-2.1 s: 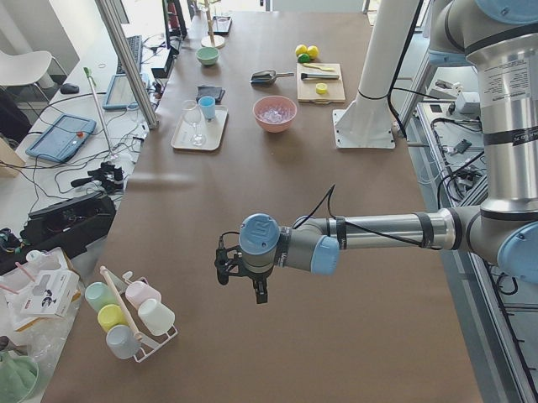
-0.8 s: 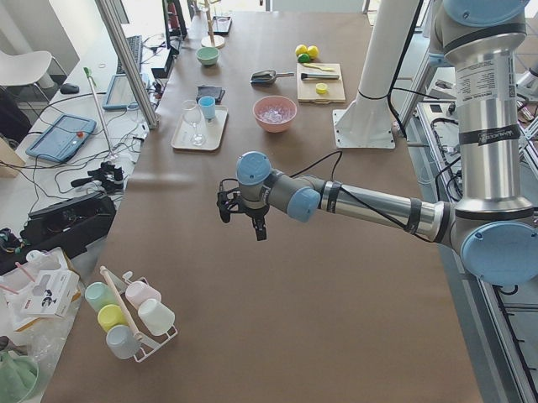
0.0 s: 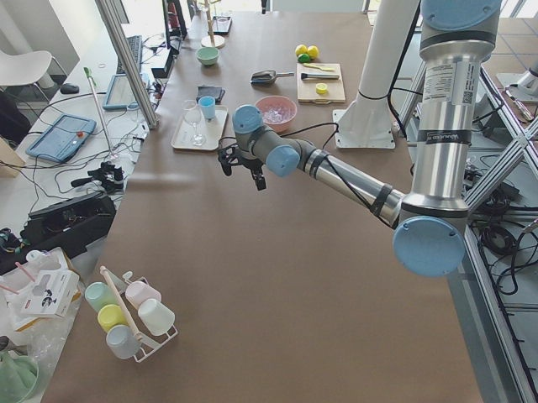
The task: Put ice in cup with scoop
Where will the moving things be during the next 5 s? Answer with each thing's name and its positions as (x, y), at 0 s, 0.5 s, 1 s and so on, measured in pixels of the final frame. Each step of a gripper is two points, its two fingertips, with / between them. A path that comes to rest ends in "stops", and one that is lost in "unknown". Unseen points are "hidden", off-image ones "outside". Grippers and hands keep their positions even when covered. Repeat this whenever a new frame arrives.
metal scoop: (268, 77) (268, 77) (268, 77) (268, 77) (268, 77) (268, 77) (269, 76) (268, 73) (258, 60) (249, 47) (252, 47)
robot's left gripper: (259, 185)/(252, 164) (264, 169)/(260, 150) (273, 154)/(272, 137) (278, 151)/(283, 134) (273, 150)/(286, 139) (268, 146)/(286, 141) (267, 146)/(286, 142) (268, 144)/(287, 141) (269, 144)/(288, 141) (279, 137)/(297, 135) (280, 134)/(298, 132)
robot's right gripper: (264, 15)/(264, 9) (271, 36)/(273, 29) (282, 61)/(284, 52) (287, 73)/(288, 63) (287, 80)/(287, 71) (287, 81)/(287, 73) (289, 78)/(289, 76) (290, 74)/(289, 72) (282, 60)/(281, 58) (272, 47)/(271, 45) (273, 45)/(271, 42)

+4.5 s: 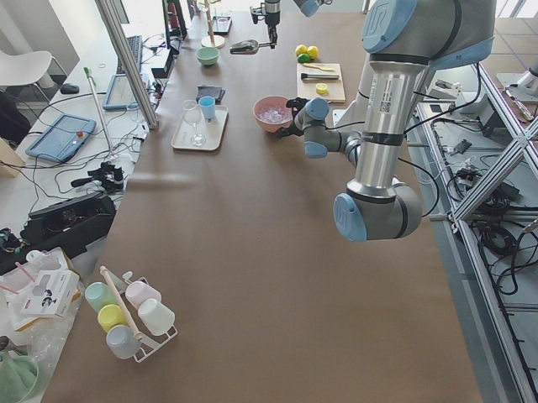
metal scoop: (249, 47) (252, 47) (255, 48) (263, 54) (270, 61) (277, 67) (282, 73) (287, 80) (284, 87) (282, 94) (281, 98)
robot's right gripper: (272, 47)/(271, 45) (273, 45)/(271, 42) (276, 36)/(273, 35) (280, 36)/(277, 34) (291, 43)/(287, 42) (300, 46)/(296, 44) (303, 48)/(299, 47) (301, 51)/(297, 49) (296, 60)/(292, 58) (296, 66)/(292, 64) (294, 72)/(290, 70)

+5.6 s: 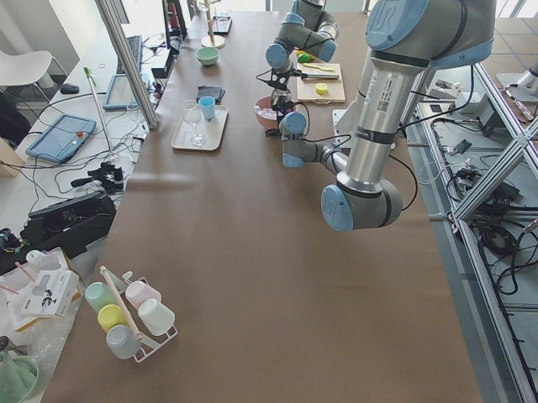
clear ice cube: (257, 109) (250, 122) (242, 135) stops
robot's right gripper: (292, 74)/(288, 73) (290, 76)/(286, 75) (290, 78)/(286, 77) (289, 79)/(285, 79) (288, 82)/(284, 81) (286, 85)/(282, 84) (286, 86)/(282, 86) (286, 88)/(282, 88) (287, 88)/(283, 89) (283, 86)/(279, 86) (279, 85)/(275, 85)

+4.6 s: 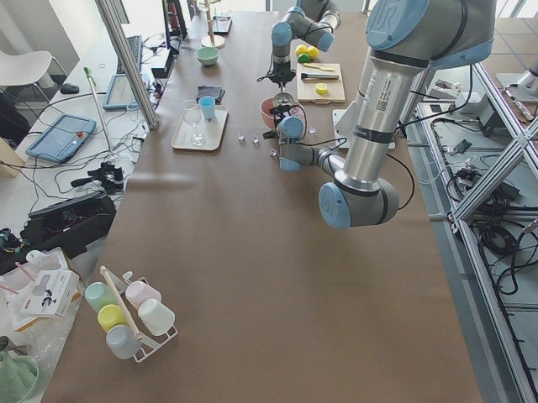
metal scoop: (283, 102) (280, 100) (276, 99) (273, 94) (269, 89) (256, 74) (241, 59) (227, 53) (217, 57) (218, 65) (220, 73)
robot's left gripper: (269, 136)/(287, 132) (269, 137)/(287, 133) (270, 138)/(289, 134) (270, 139)/(289, 135) (269, 141)/(287, 136) (265, 147)/(283, 143) (262, 158)/(280, 153) (255, 167)/(274, 161) (253, 187)/(273, 181) (250, 204)/(272, 198) (241, 230)/(265, 224)
robot's right gripper: (282, 85)/(278, 85) (278, 85)/(274, 85) (275, 85)/(271, 85) (274, 82)/(270, 82) (272, 75)/(267, 75) (266, 64)/(262, 63) (259, 55)/(256, 53) (251, 50)/(249, 48) (244, 55)/(243, 53) (238, 62)/(236, 60) (240, 70)/(239, 67)

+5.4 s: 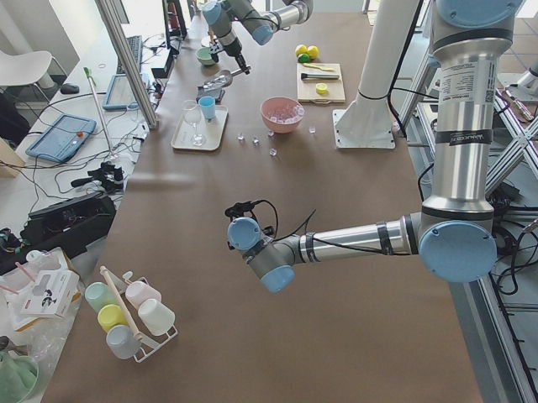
metal scoop: (221, 80) (225, 80) (227, 79) (229, 79) (230, 79) (232, 78) (239, 71) (246, 64) (253, 61) (259, 66) (264, 70)
robot's left gripper: (241, 246)/(265, 238) (242, 254)/(267, 244) (243, 256)/(267, 246) (245, 263)/(270, 251) (243, 266)/(267, 253) (241, 266)/(265, 252) (239, 266)/(263, 252) (236, 273)/(258, 256) (244, 290)/(261, 267) (253, 300)/(266, 273) (262, 309)/(270, 280)
robot's right gripper: (250, 72)/(248, 69) (254, 67)/(253, 64) (255, 66)/(254, 63) (256, 65)/(254, 63) (256, 65)/(254, 63) (255, 65)/(254, 62) (256, 64)/(255, 62) (268, 56)/(267, 54) (277, 54)/(276, 52) (280, 63)/(280, 60) (287, 70)/(287, 68)

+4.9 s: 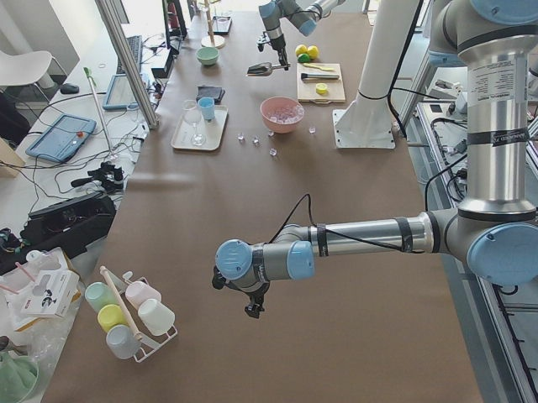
metal scoop: (264, 70) (266, 73) (268, 77) stops
robot's left gripper: (261, 308)/(270, 279) (260, 311)/(267, 282) (253, 318)/(261, 287) (251, 317)/(259, 287) (252, 314)/(261, 283) (253, 312)/(262, 282) (255, 313)/(263, 282) (255, 314)/(263, 283) (254, 317)/(261, 285) (259, 312)/(264, 279) (262, 312)/(264, 279)
robot's right gripper: (286, 68)/(286, 66) (289, 75)/(289, 73) (290, 77)/(290, 74) (291, 77)/(291, 75) (291, 78)/(291, 76) (290, 79)/(290, 72) (287, 76)/(287, 67) (278, 63)/(280, 54) (274, 34)/(273, 25) (276, 10)/(276, 2) (279, 6)/outside

